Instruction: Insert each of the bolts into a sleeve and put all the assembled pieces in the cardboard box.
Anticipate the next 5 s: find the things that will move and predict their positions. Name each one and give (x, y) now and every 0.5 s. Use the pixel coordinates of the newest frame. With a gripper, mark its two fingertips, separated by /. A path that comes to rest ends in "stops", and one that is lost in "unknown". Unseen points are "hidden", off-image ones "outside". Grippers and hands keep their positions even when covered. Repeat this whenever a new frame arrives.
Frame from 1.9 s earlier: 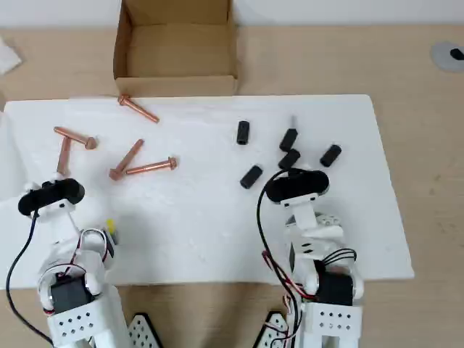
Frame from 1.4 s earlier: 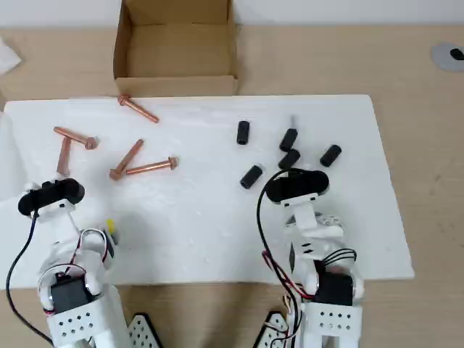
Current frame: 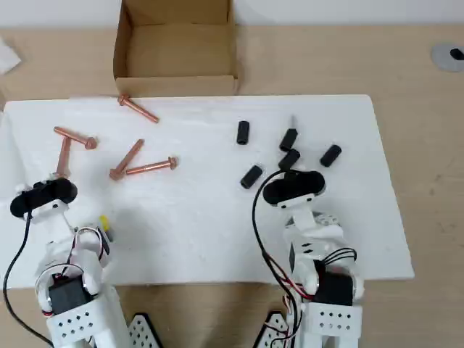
copper bolt: (138, 109) (138, 109) (138, 109) (138, 109) (138, 109) (138, 110) (136, 112) (136, 113) (130, 120) (123, 128) (128, 138)
left gripper: (90, 221)/(98, 218) (70, 215)/(78, 212) (54, 158)/(65, 153) (69, 115)/(84, 107) (109, 116)/(126, 104) (115, 121)/(130, 106) (118, 122)/(132, 106) (122, 120)/(133, 109) (123, 119)/(131, 115) (118, 124)/(127, 123) (122, 132)/(132, 132)
right gripper: (298, 216)/(307, 214) (310, 210)/(321, 207) (326, 158)/(342, 152) (330, 127)/(352, 118) (323, 141)/(349, 130) (325, 147)/(349, 135) (325, 149)/(348, 137) (325, 149)/(348, 137) (319, 151)/(341, 139) (273, 143)/(296, 134) (243, 132)/(267, 126)

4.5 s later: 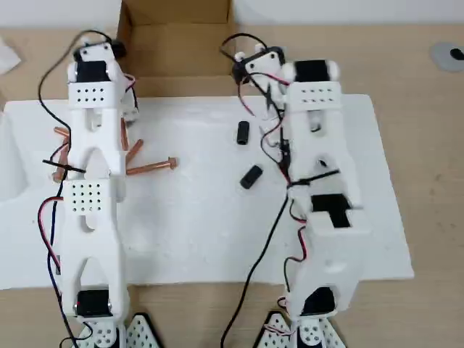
copper bolt: (123, 128) (128, 138) (123, 158) (115, 181) (115, 189) (115, 194) (115, 194) (102, 174) (108, 159) (140, 168) (144, 170)
black sleeve: (243, 133) (243, 133) (243, 133) (243, 133) (243, 133) (241, 133) (241, 135) (227, 108) (213, 81) hidden hidden
left gripper: (118, 124)/(127, 123) (122, 132)/(132, 132) (117, 149)/(126, 148) (109, 171)/(119, 170) (109, 178)/(118, 178) (109, 183)/(118, 183) (109, 183)/(118, 183) (98, 171)/(108, 170) (104, 164)/(115, 162) (134, 173)/(147, 173) (139, 172)/(151, 173)
right gripper: (273, 143)/(296, 134) (243, 132)/(267, 126) (236, 132)/(260, 127) (236, 135)/(259, 130) (233, 140)/(256, 134) (230, 131)/(251, 130) (234, 135)/(248, 133) (222, 109)/(234, 107) (211, 93)/(223, 88) (223, 128)/(235, 120) (233, 159)/(245, 150)

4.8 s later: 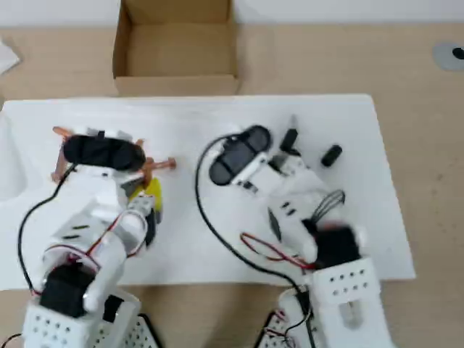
copper bolt: (148, 173) (139, 164) (139, 160) (140, 161) (138, 162) (135, 163) (154, 154) (170, 151) (180, 157) (184, 161) (182, 157)
black sleeve: hidden (231, 162) (217, 166) (206, 171) (203, 172) (200, 173) stops
left gripper: (142, 178)/(155, 178) (133, 164)/(145, 165) (134, 160)/(146, 161) (134, 161)/(147, 161) (129, 160)/(144, 159) (125, 159)/(142, 157) (142, 148)/(160, 146) (158, 143)/(175, 142) (169, 149)/(185, 147) (173, 152)/(189, 152) (170, 149)/(186, 148)
right gripper: (236, 156)/(247, 148) (229, 163)/(240, 154) (211, 170)/(223, 160) (198, 174)/(212, 163) (195, 176)/(210, 164) (193, 177)/(207, 166) stops

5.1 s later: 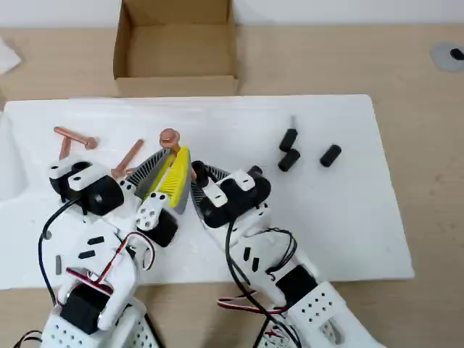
copper bolt: (181, 156) (181, 154) (182, 152) (182, 150) (186, 155) (190, 160) (195, 170) (206, 169) hidden hidden hidden
left gripper: (170, 148)/(186, 146) (169, 146)/(186, 145) (169, 144)/(186, 143) (168, 142)/(186, 141) (174, 147)/(190, 146) (177, 149)/(195, 149) (173, 152)/(198, 154) (152, 150)/(175, 154) (109, 153)/(118, 153) (90, 166)/(99, 165) (92, 170)/(102, 169)
right gripper: (191, 177)/(207, 166) (191, 178)/(206, 166) (191, 178)/(206, 167) (191, 179)/(205, 167) (191, 181)/(204, 168) (191, 181)/(205, 168) (191, 181)/(205, 169) (197, 172)/(211, 161) (210, 96)/(223, 90) (208, 41)/(220, 37) (204, 54)/(216, 50)

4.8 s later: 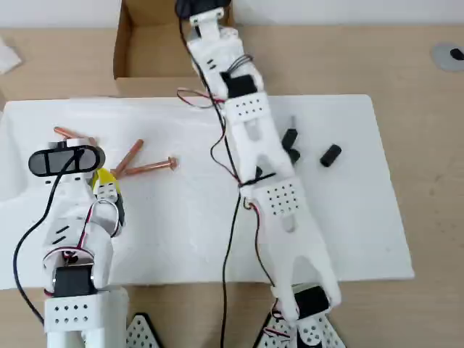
copper bolt: (152, 167) (152, 167) hidden hidden hidden hidden (152, 167) (152, 165) (149, 152) (146, 138) (102, 144)
left gripper: (92, 169)/(102, 168) (93, 172)/(102, 171) (113, 166)/(123, 172) (134, 161)/(143, 173) (150, 157)/(159, 175) (150, 159)/(159, 177) (153, 159)/(159, 173) (154, 160)/(158, 168) (148, 148)/(154, 153) (141, 135)/(151, 138) (99, 144)/(110, 139)
right gripper: (202, 45)/(214, 41) (207, 67)/(220, 63) (266, 57)/(280, 56) (324, 48)/(340, 48) (374, 41)/(391, 44) (387, 48)/(404, 51) (387, 48)/(404, 51) (381, 52)/(398, 54) (350, 70)/(369, 72) (319, 89)/(339, 91) (271, 149)/(292, 152)

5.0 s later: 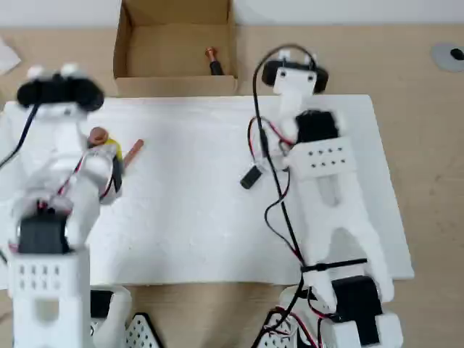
copper bolt: (102, 144) (100, 162) (100, 162) (103, 167) (103, 167) (102, 166) (104, 157) (128, 137) (150, 121) (164, 127) (179, 132)
black sleeve: (251, 177) (251, 177) hidden hidden hidden hidden hidden hidden (208, 166) stops
left gripper: (99, 144)/(110, 139) (93, 161)/(105, 156) (93, 161)/(105, 156) (96, 167)/(109, 162) (96, 167)/(109, 162) (95, 166)/(108, 161) (96, 156)/(109, 151) (116, 137)/(130, 130) (136, 122)/(150, 115) (150, 125)/(165, 120) (165, 129)/(180, 126)
right gripper: (271, 149)/(292, 152) (262, 161)/(281, 173) (245, 165)/(264, 178) (244, 171)/(260, 183) (248, 171)/(260, 181) (248, 165)/(259, 171) (243, 139)/(255, 137) (219, 156)/(233, 149) (200, 171)/(216, 159) stops

